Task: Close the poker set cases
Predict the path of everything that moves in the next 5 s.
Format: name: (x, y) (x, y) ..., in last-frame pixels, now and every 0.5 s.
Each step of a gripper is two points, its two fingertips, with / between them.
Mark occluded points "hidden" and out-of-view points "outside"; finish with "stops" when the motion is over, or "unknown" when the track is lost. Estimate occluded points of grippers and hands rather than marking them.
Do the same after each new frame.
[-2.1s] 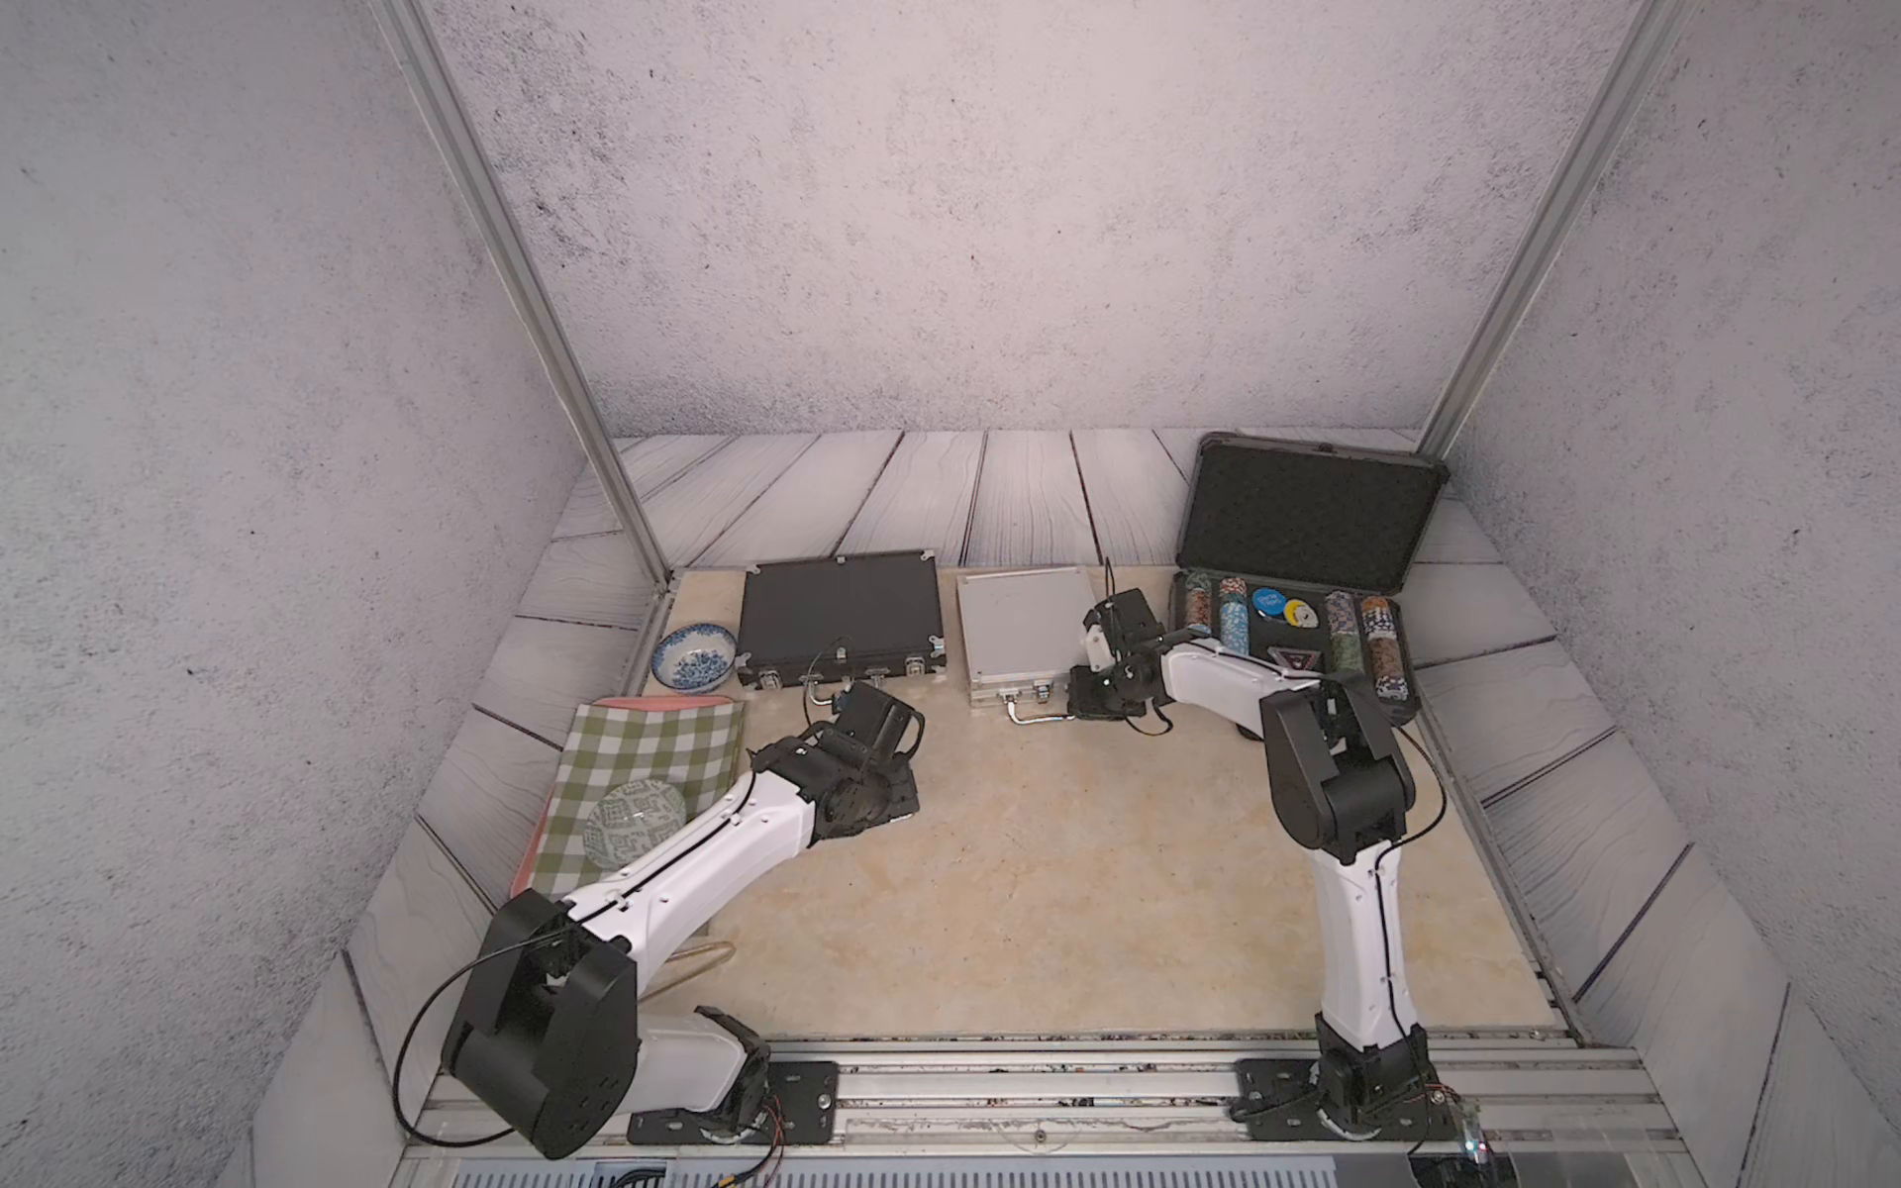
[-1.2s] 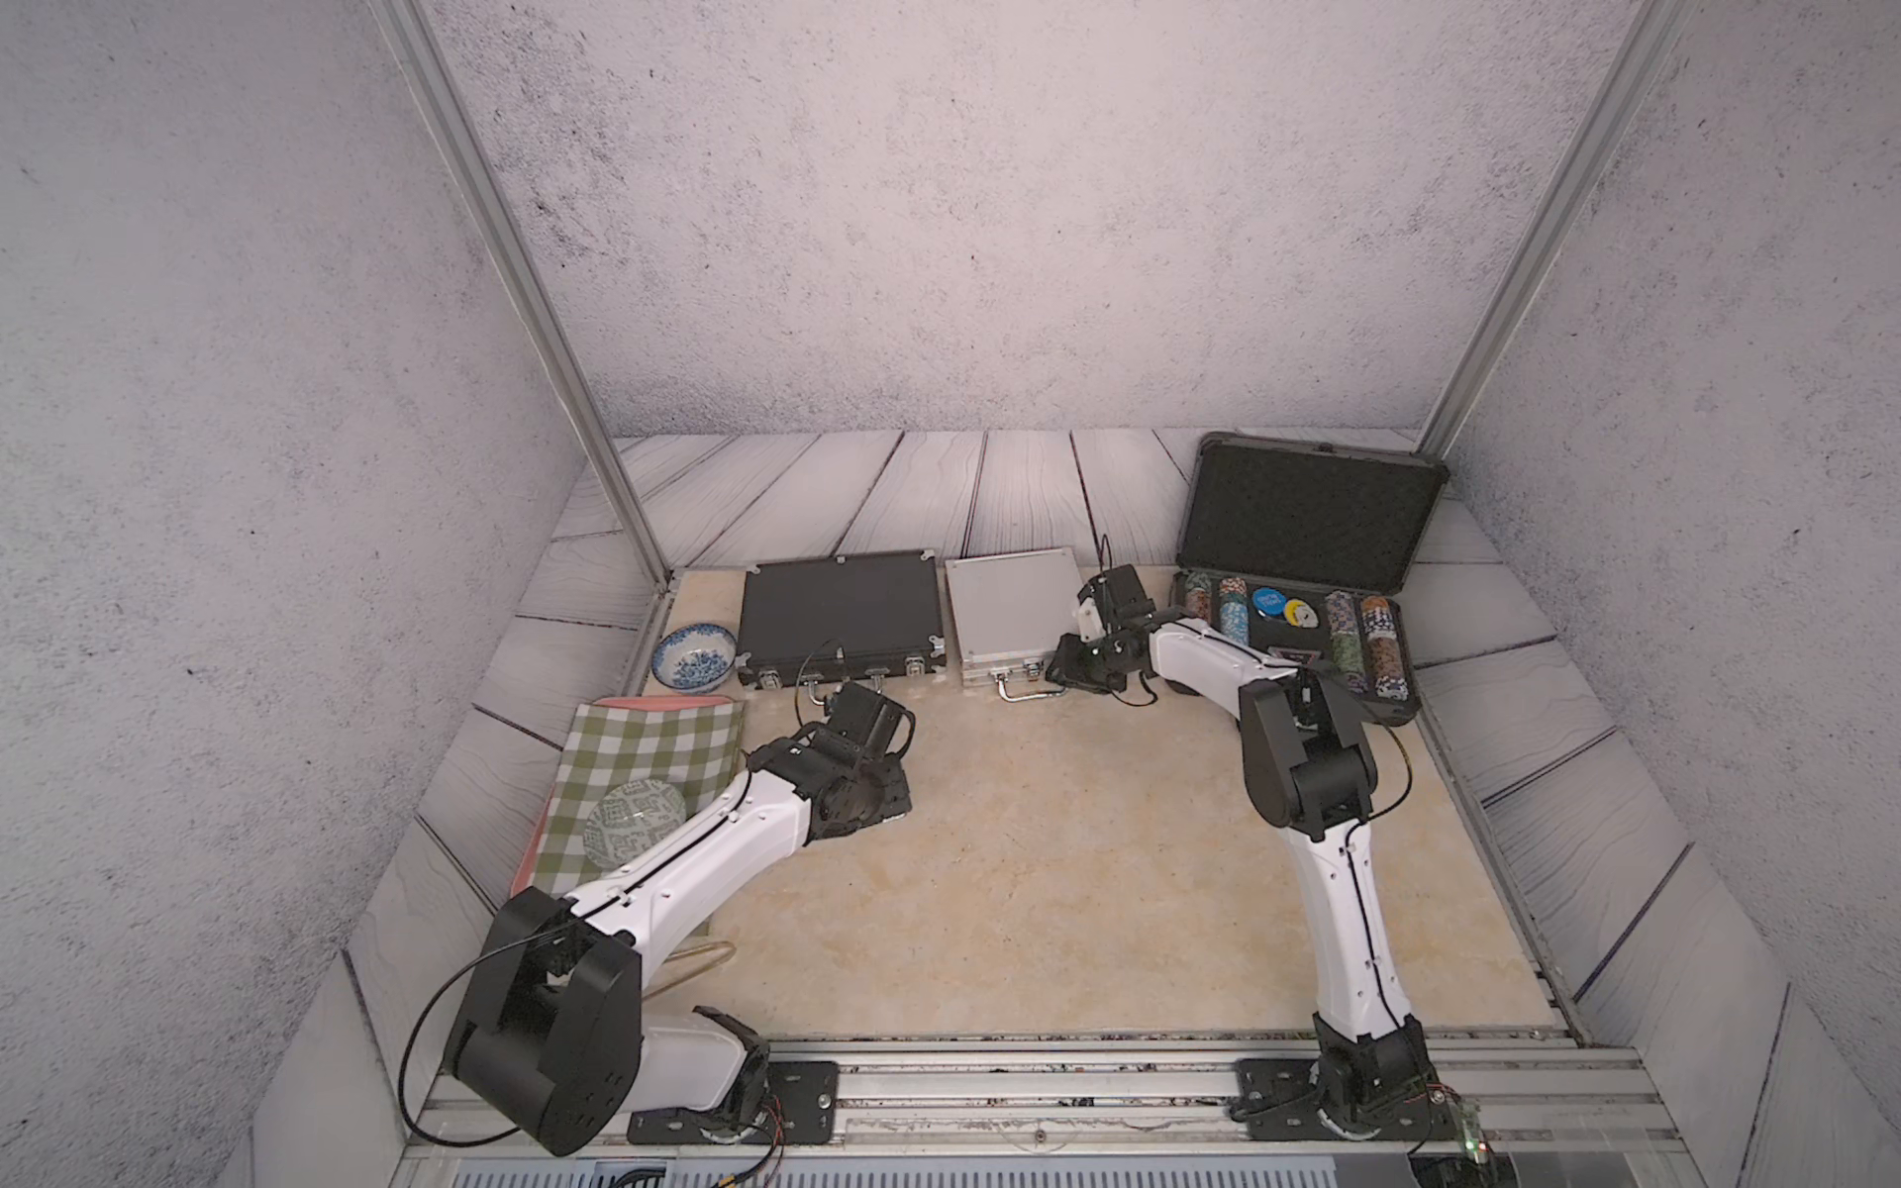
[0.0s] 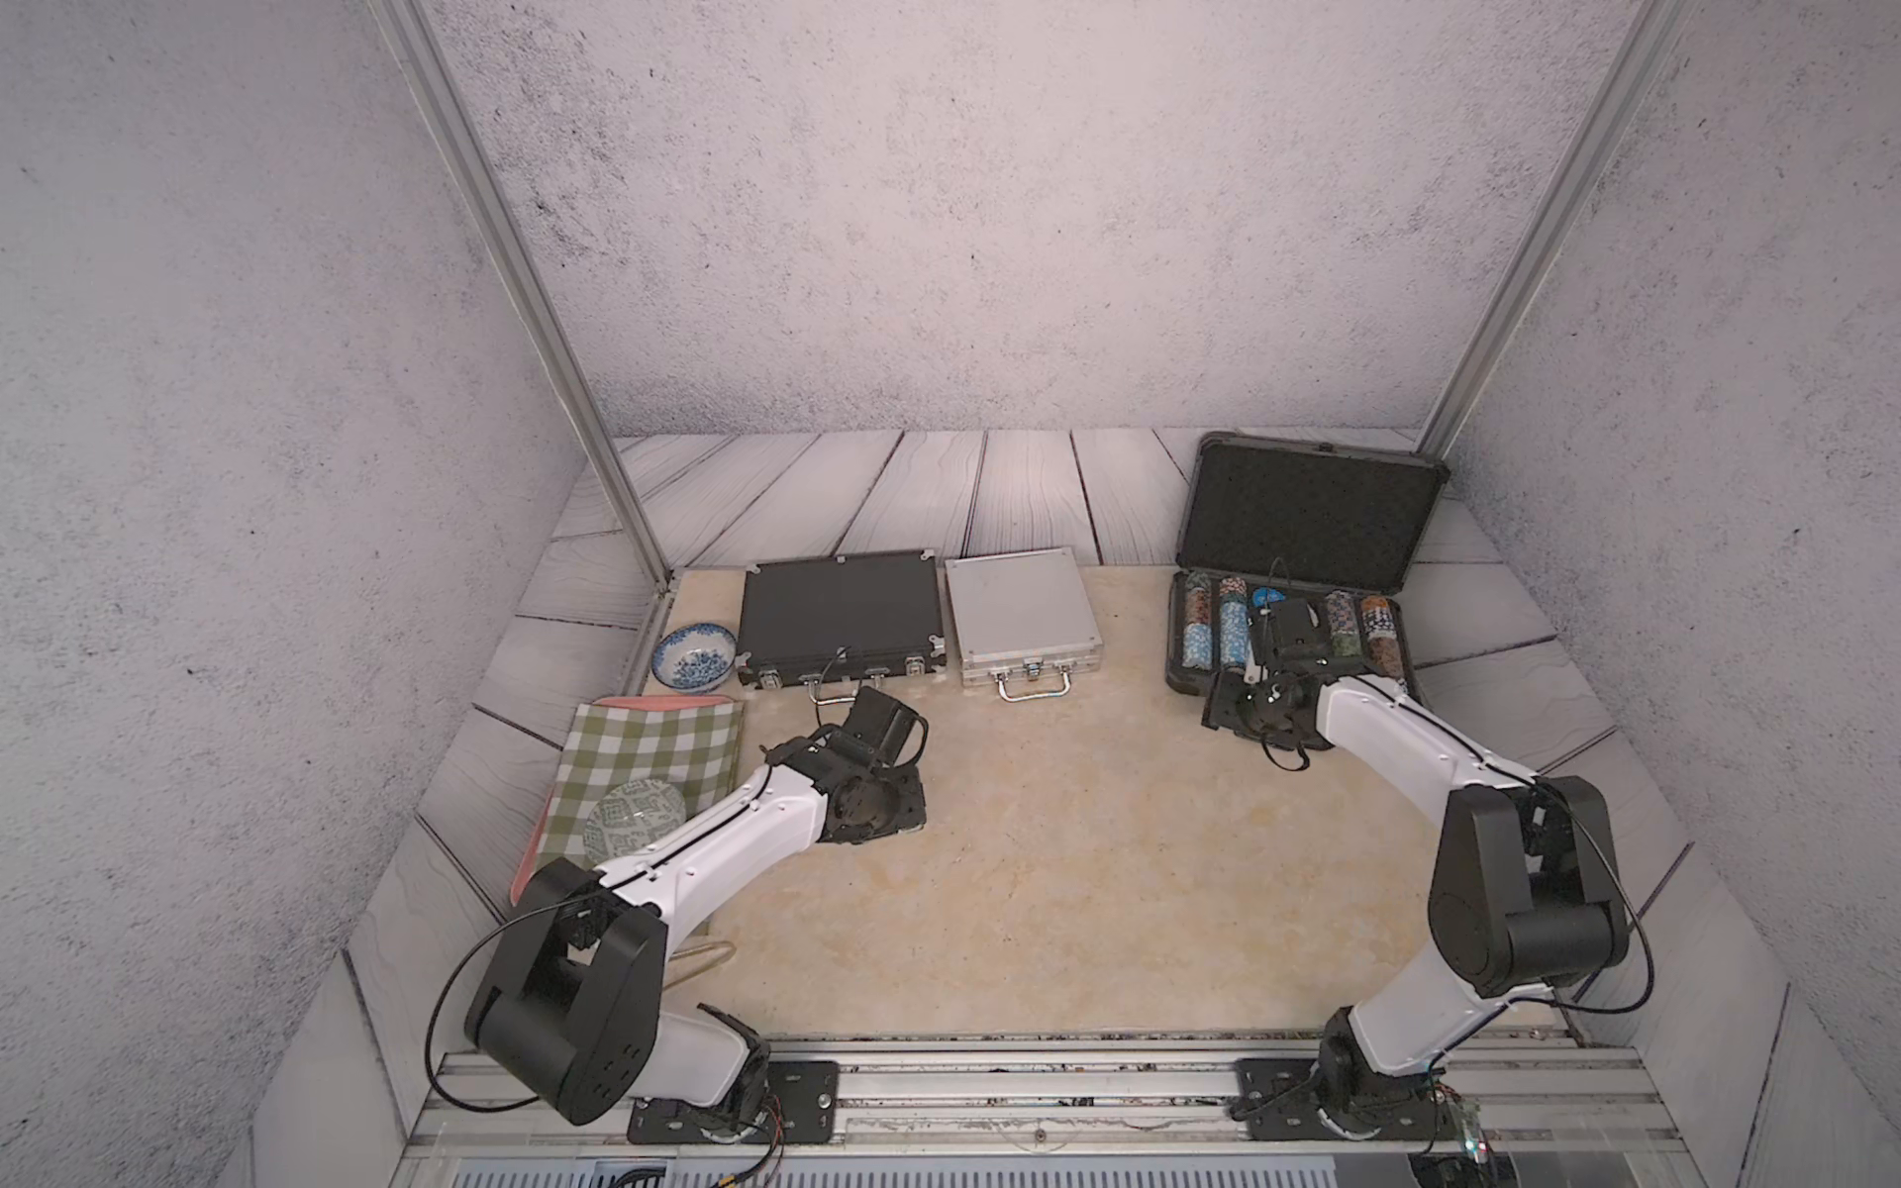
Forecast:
robot's right gripper: (1205, 711)/(1251, 725) (1238, 711)/(1284, 723) (1230, 710)/(1269, 719) (1229, 703)/(1263, 712) (1228, 710)/(1251, 715) (1232, 713)/(1244, 715) (1230, 714)/(1242, 716) (1232, 711)/(1244, 714) (1196, 771)/(1218, 777) (1226, 705)/(1263, 709) (1229, 721)/(1266, 722)

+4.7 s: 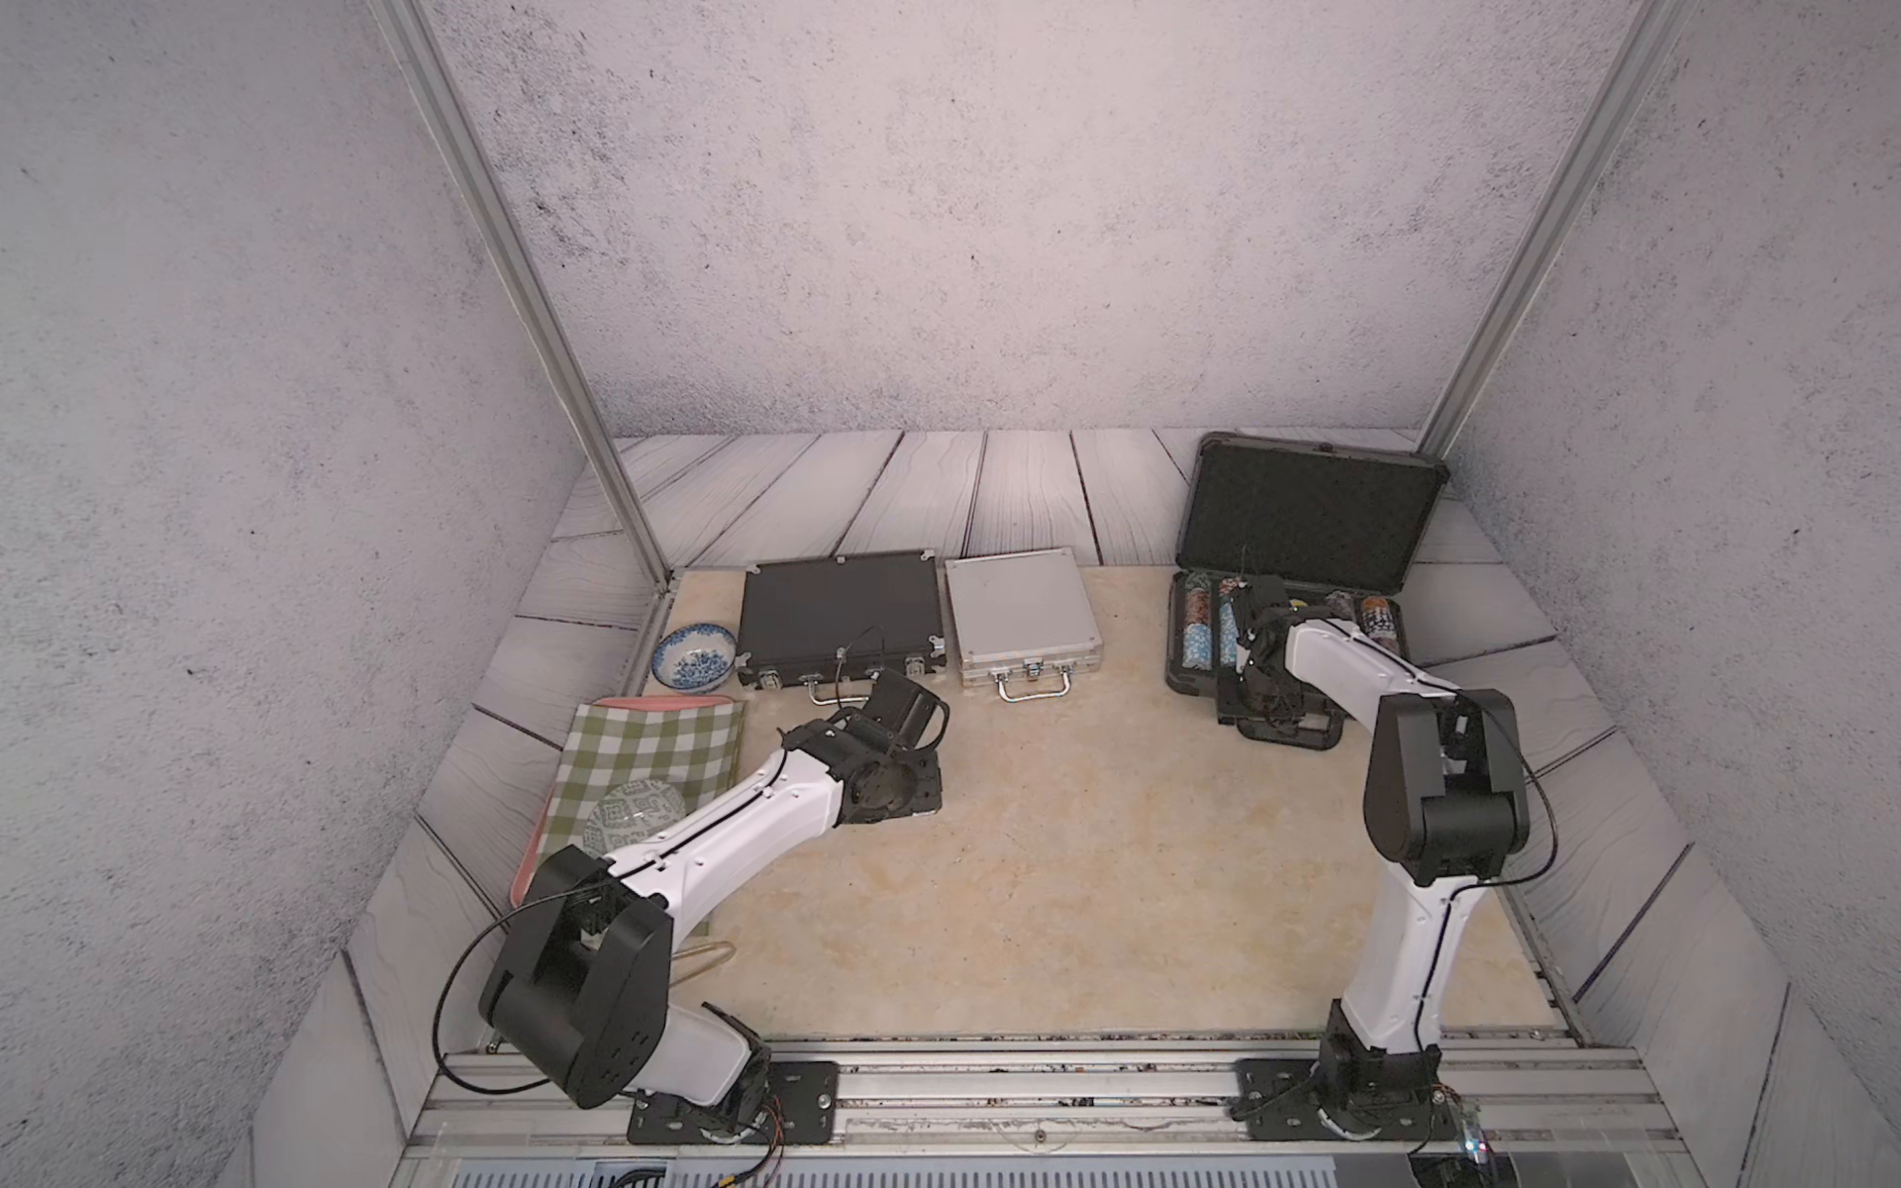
large dark grey poker case: (1298, 579) (1298, 579) (1298, 579) (1298, 579) (1298, 579) (1298, 579) (1298, 579) (1276, 599) (1230, 646) (1220, 684) (1219, 695)
robot's left gripper: (901, 794)/(930, 790) (898, 797)/(928, 793) (898, 799)/(927, 796) (898, 800)/(927, 797) (896, 800)/(926, 796) (894, 798)/(924, 795) (892, 796)/(922, 792) (895, 790)/(925, 786) (901, 775)/(930, 772) (904, 767)/(934, 764) (933, 759)/(962, 756)
robot's right gripper: (1228, 718)/(1265, 720) (1227, 721)/(1264, 722) (1227, 717)/(1267, 719) (1222, 708)/(1263, 712) (1215, 714)/(1254, 717) (1221, 715)/(1245, 719) (1218, 713)/(1241, 717) (1207, 728)/(1231, 733) (1165, 798)/(1190, 802) (1143, 845)/(1169, 849) (1143, 869)/(1170, 873)

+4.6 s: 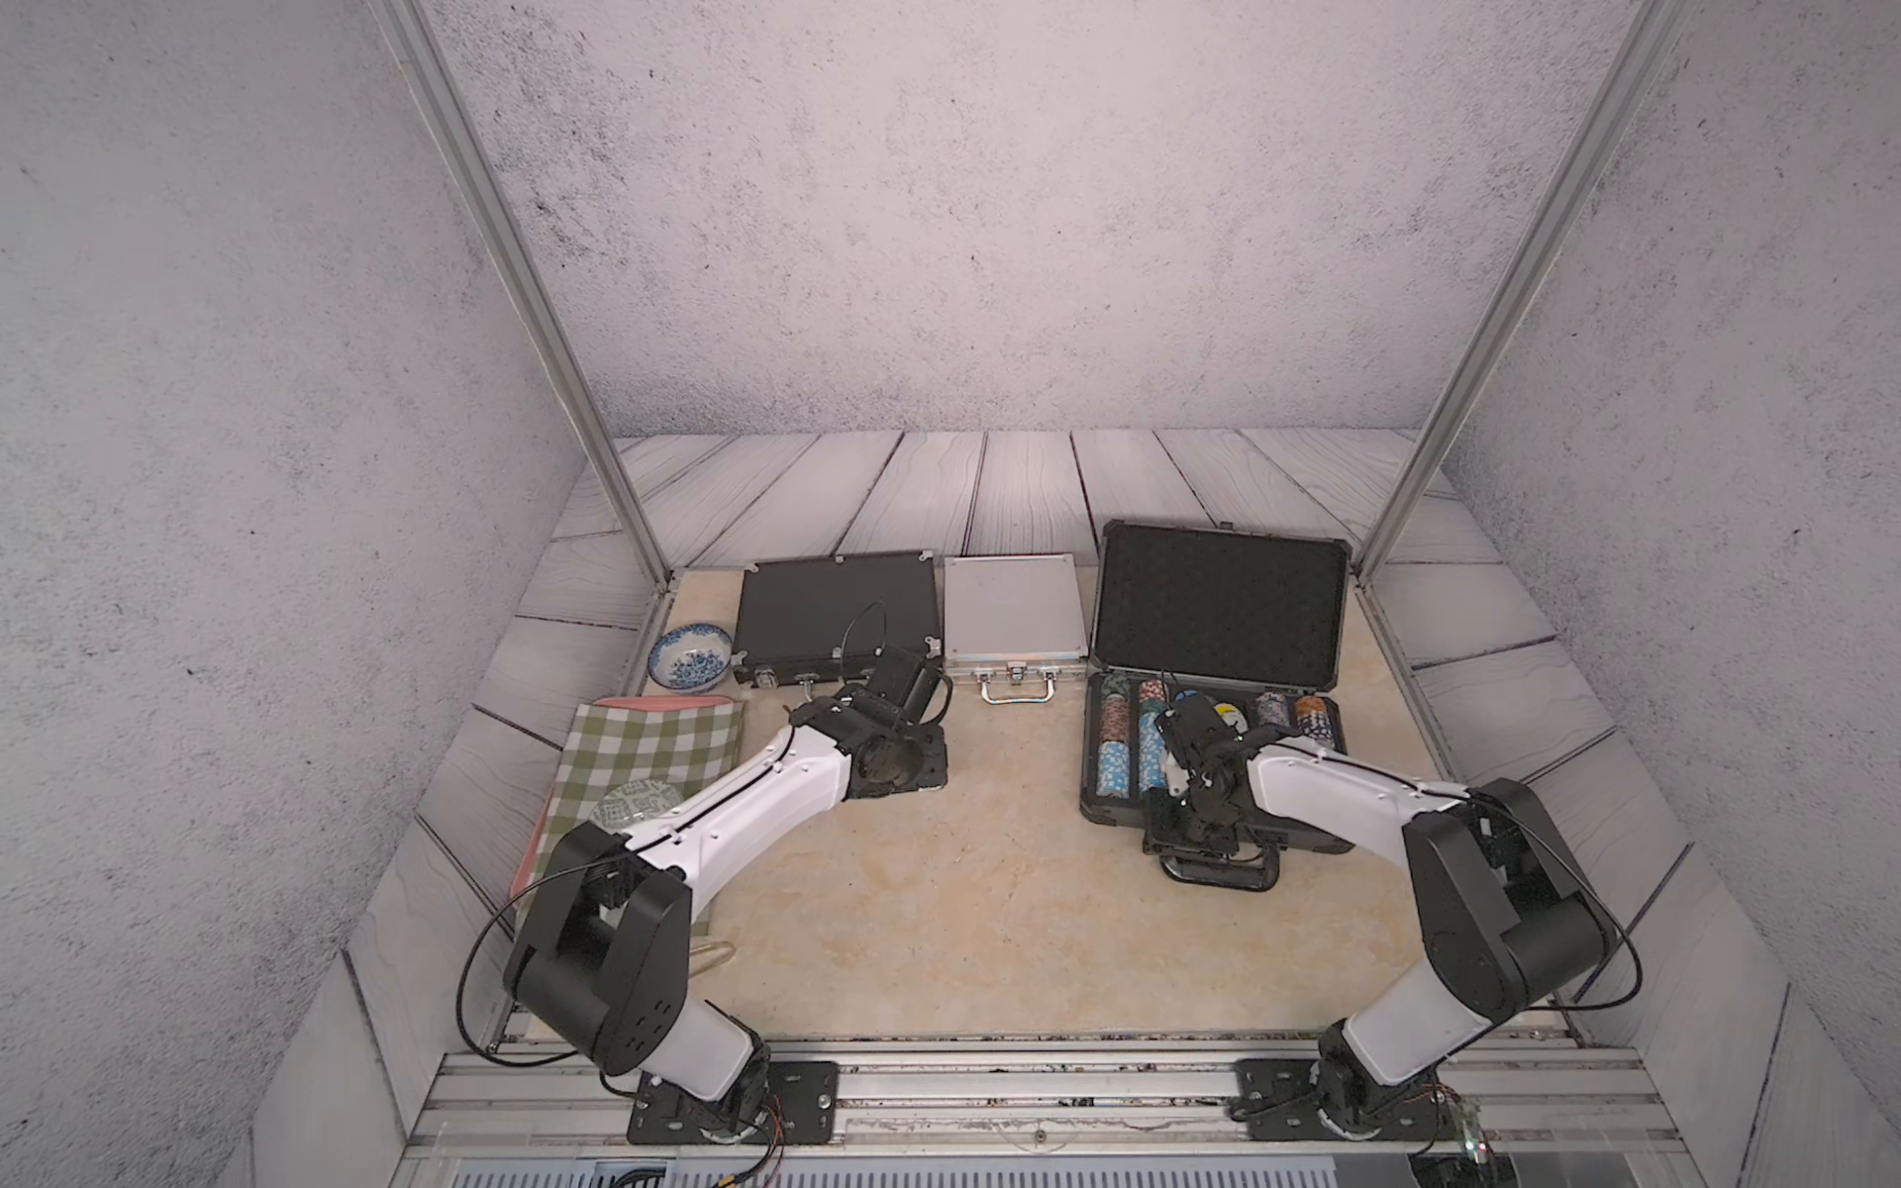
robot's left gripper: (907, 769)/(936, 765) (950, 754)/(979, 752) (1013, 741)/(1041, 742) (1068, 762)/(1092, 763) stops
robot's right gripper: (1143, 851)/(1169, 855) (1136, 868)/(1173, 873) (1132, 807)/(1186, 813) (1165, 642)/(1216, 656) (1277, 634)/(1323, 650) (1349, 671)/(1375, 685) (1335, 651)/(1365, 667) (1330, 643)/(1344, 650) (1331, 644)/(1339, 647) (1349, 656)/(1356, 659) (1358, 679)/(1365, 682)

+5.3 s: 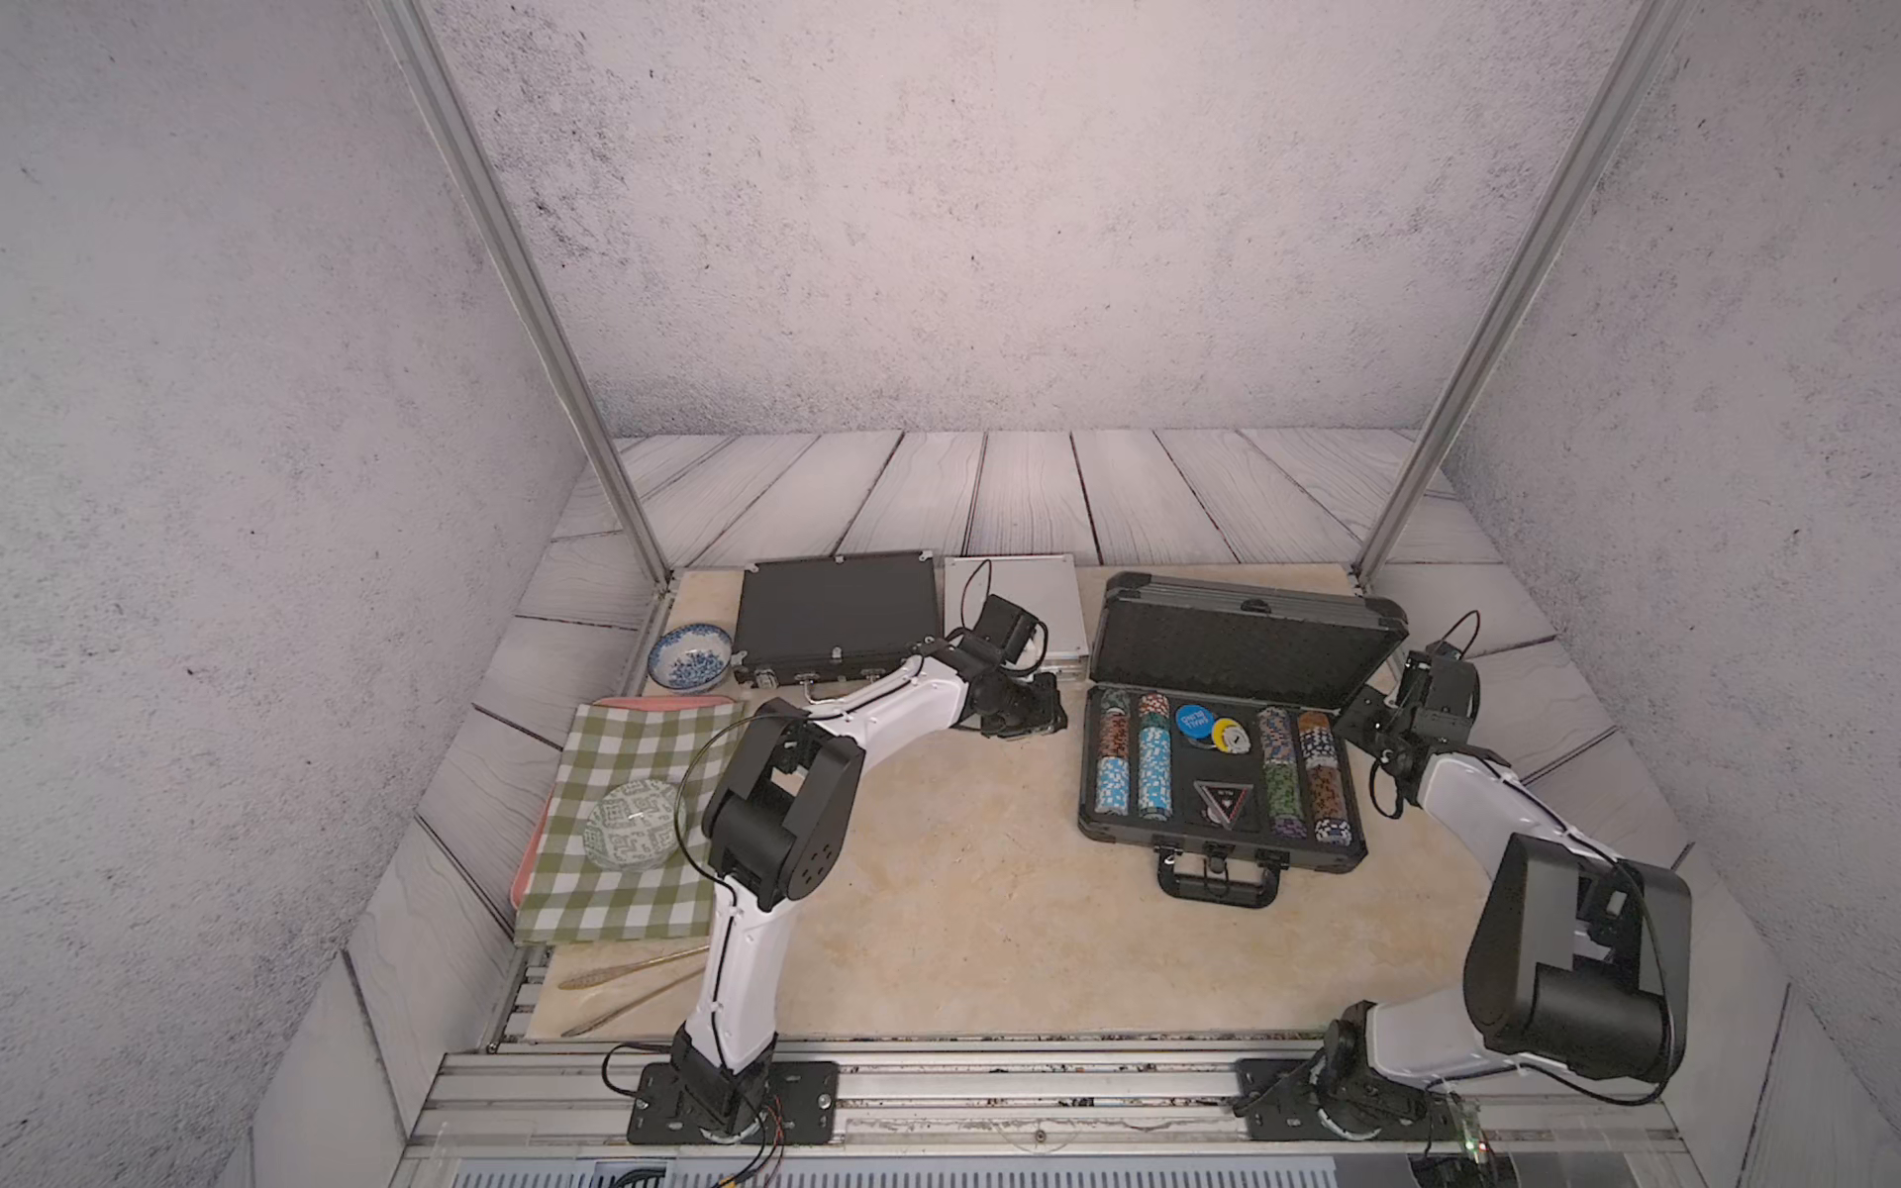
large dark grey poker case: (1230, 722) (1221, 704) (1221, 704) (1221, 704) (1221, 704) (1226, 709) (1224, 725) (1226, 737) (1229, 747) (1232, 779) (1233, 784)
robot's left gripper: (1049, 723)/(1067, 720) (1053, 644)/(1074, 639) (1059, 614)/(1086, 614) (1072, 614)/(1106, 621) (1097, 617)/(1105, 619) (1097, 624)/(1104, 627) (1085, 653)/(1092, 658) (1085, 666)/(1092, 671) (1081, 689)/(1088, 694) (1085, 758)/(1095, 767) (1041, 780)/(1055, 790)
robot's right gripper: (1365, 714)/(1366, 715) (1361, 739)/(1370, 745) (1287, 721)/(1313, 742) (1205, 732)/(1232, 752) (1193, 755)/(1222, 777) (1201, 762)/(1230, 787) (1225, 746)/(1249, 779) (1246, 742)/(1256, 785) (1274, 703)/(1273, 745) (1289, 728)/(1284, 770) (1289, 737)/(1285, 781)

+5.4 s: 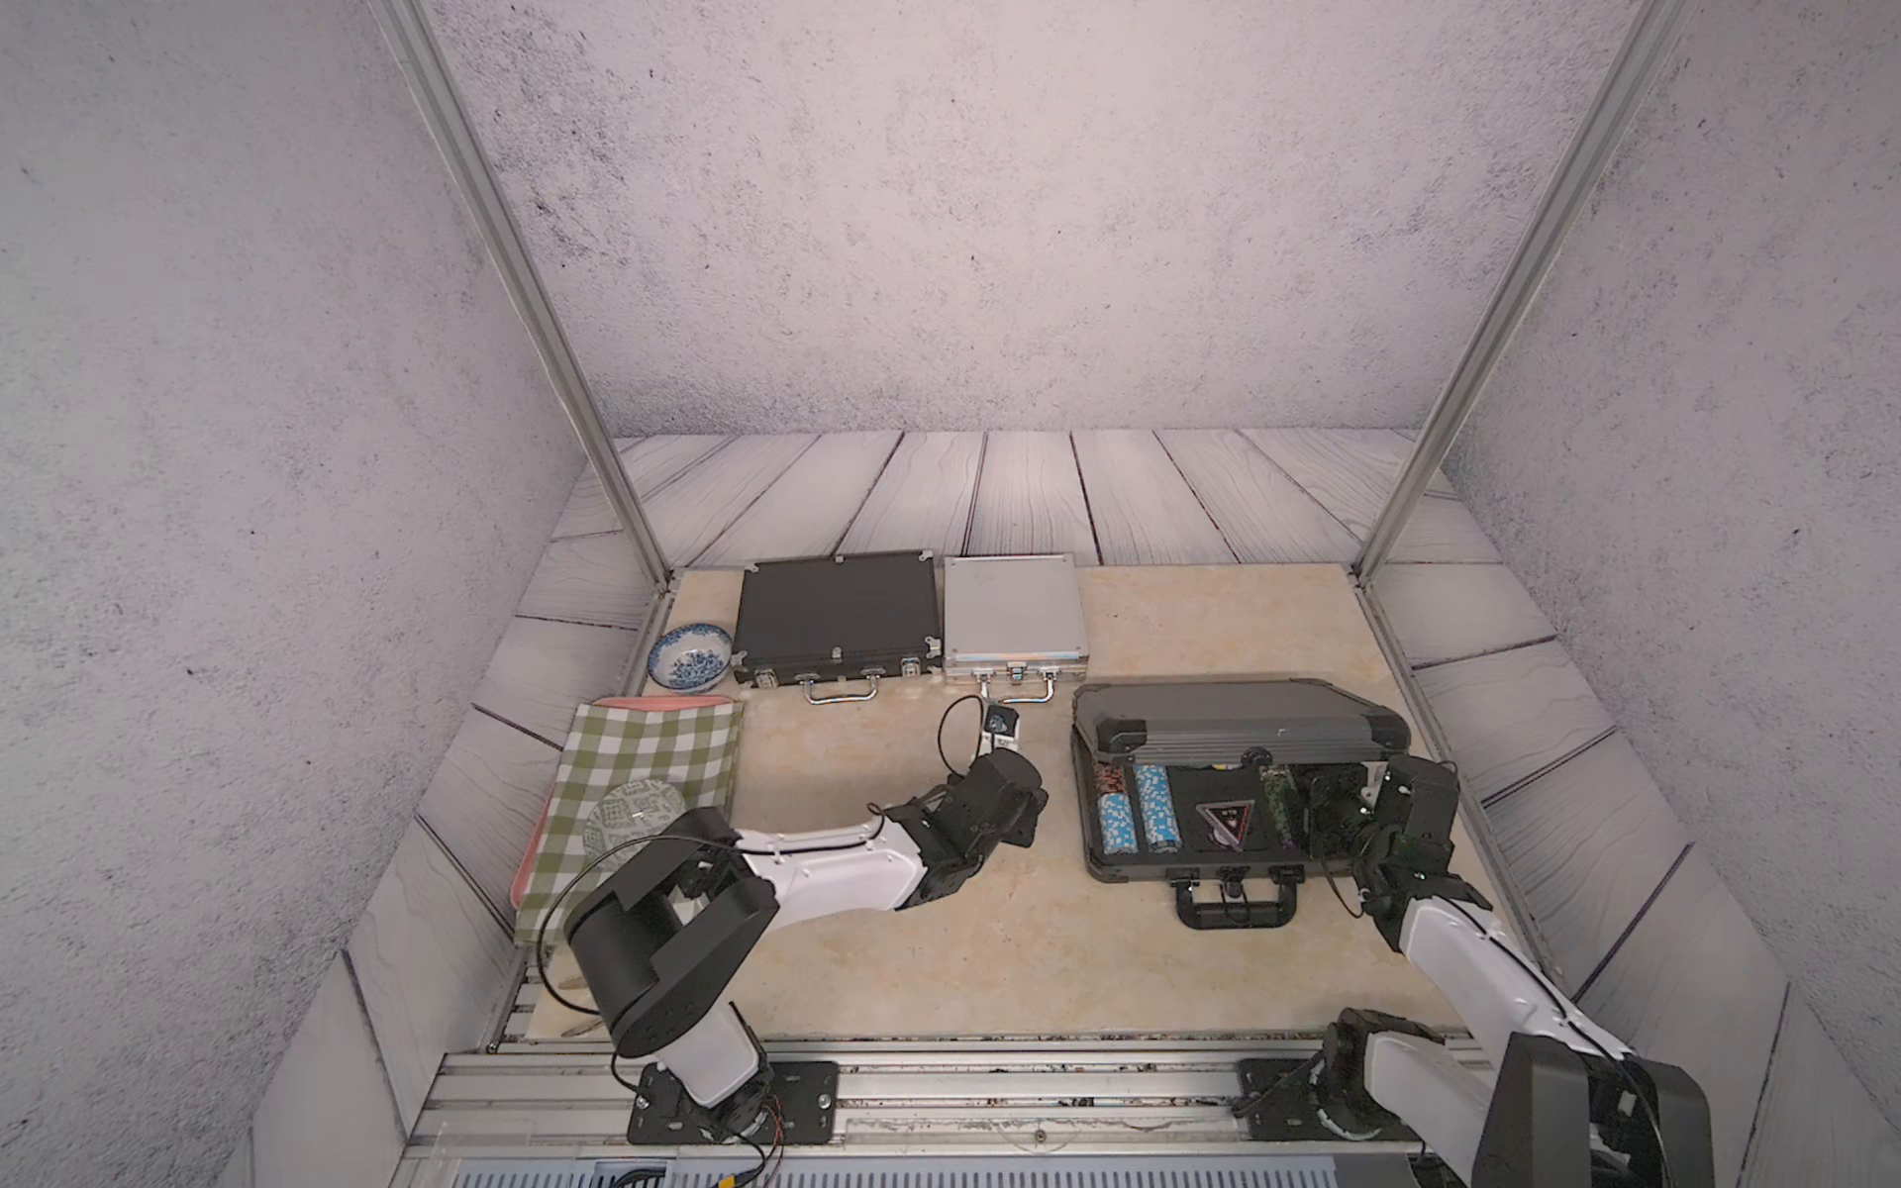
robot's left gripper: (1002, 776)/(1021, 780) (1016, 710)/(1044, 712) (1047, 703)/(1075, 707) (1066, 718)/(1093, 722) (1064, 728)/(1091, 733) (1066, 731)/(1091, 736) (1066, 749)/(1090, 754) (1079, 761)/(1102, 767) (1080, 767)/(1100, 772) (1086, 761)/(1098, 766) (1221, 804)/(1223, 805)
robot's right gripper: (1283, 747)/(1282, 791) (1275, 758)/(1283, 802) (1264, 776)/(1277, 821) (1263, 796)/(1287, 843) (1262, 842)/(1292, 891) (1264, 877)/(1300, 927) (1258, 896)/(1297, 945) (1258, 854)/(1292, 902) (1250, 770)/(1277, 815) (1227, 784)/(1247, 814) (1241, 774)/(1262, 802)

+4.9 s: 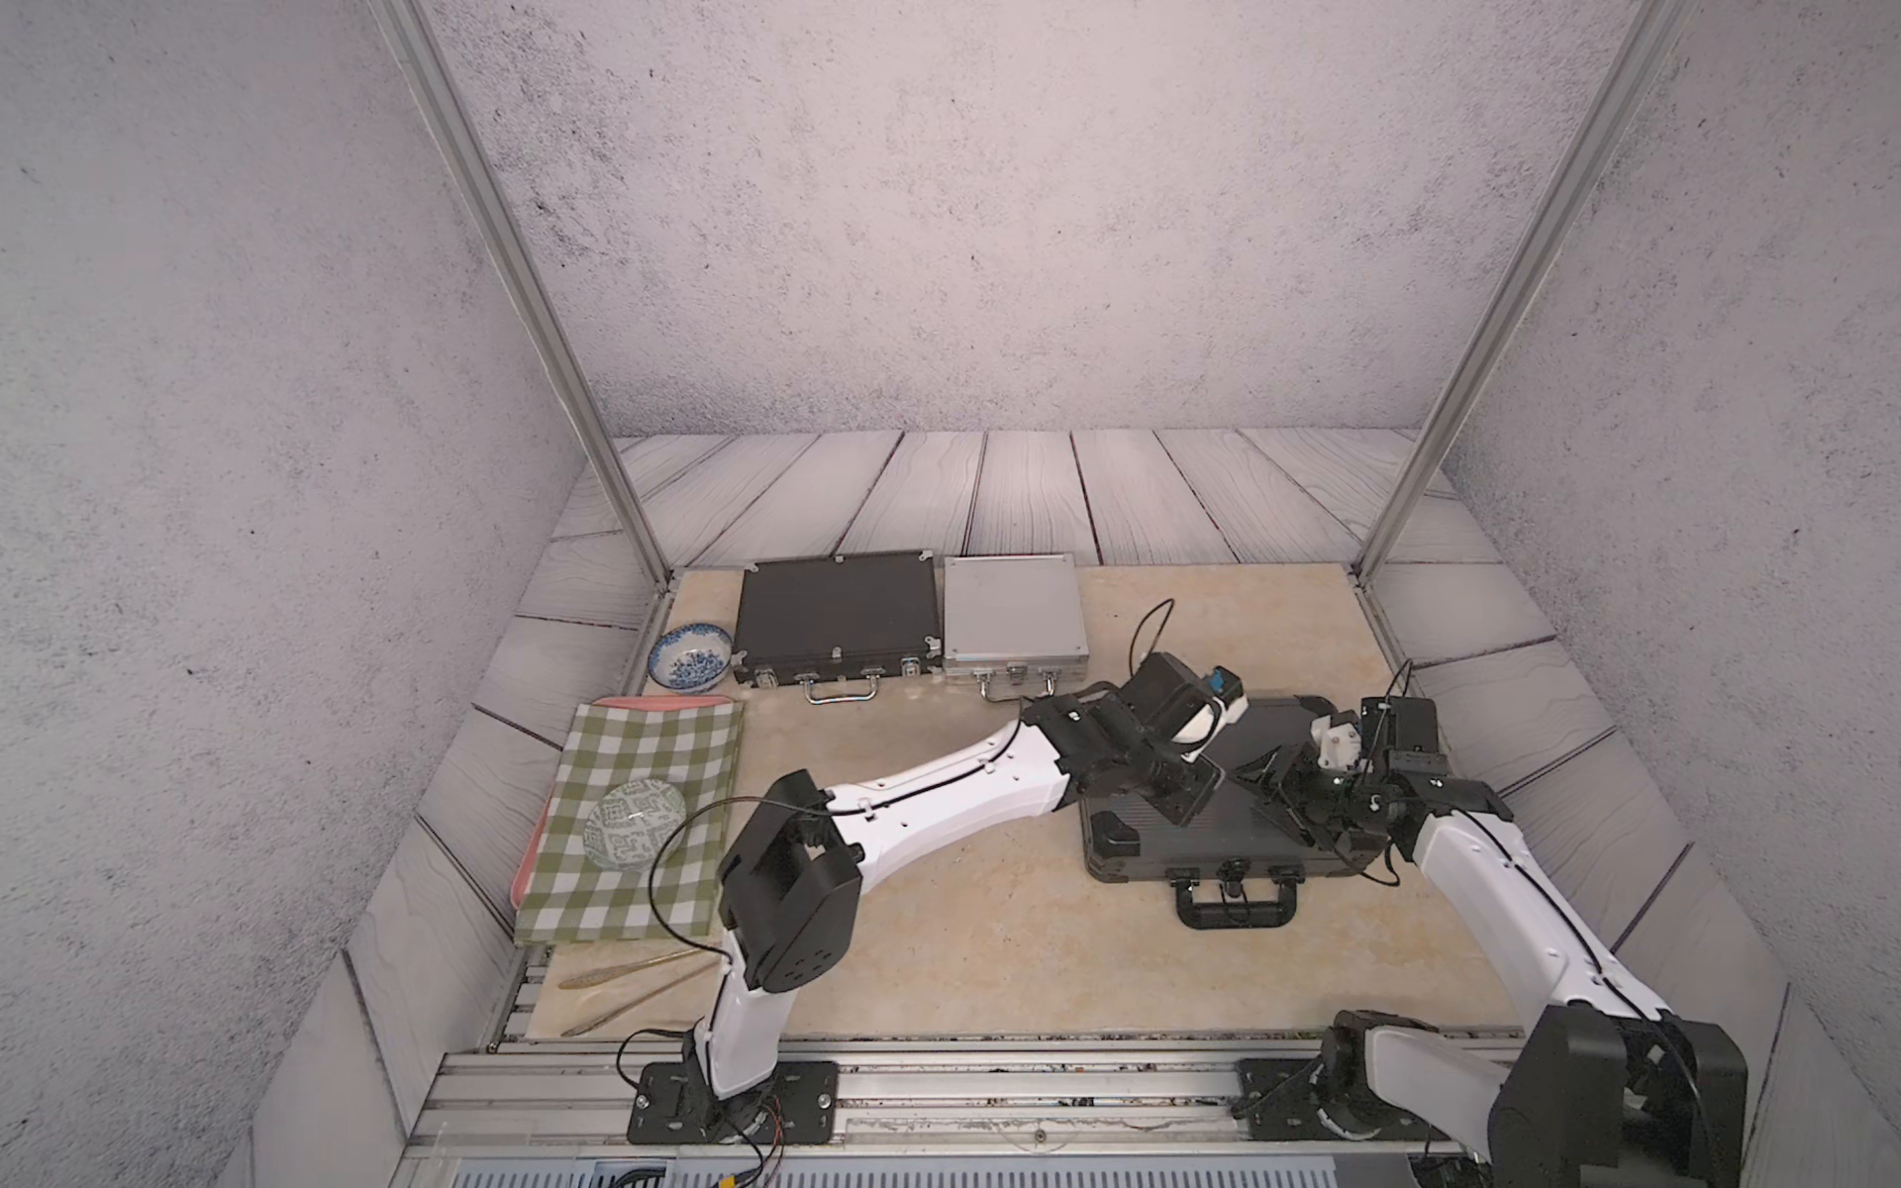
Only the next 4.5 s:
robot's left gripper: (1204, 782)/(1207, 784) (1217, 827)/(1218, 828) (1210, 825)/(1211, 826) (1199, 822)/(1200, 822) (1195, 818)/(1196, 819) (1174, 801)/(1175, 802) (1138, 782)/(1145, 785) (1099, 758)/(1120, 766) (1054, 762)/(1080, 770) (1035, 777)/(1064, 782)
robot's right gripper: (1235, 777)/(1256, 805) (1249, 773)/(1275, 803) (1257, 828)/(1288, 864) (1236, 903)/(1265, 929) (1241, 903)/(1265, 924) (1248, 807)/(1279, 826) (1307, 759)/(1366, 788) (1330, 747)/(1395, 783) (1301, 741)/(1355, 777) (1300, 736)/(1349, 767)

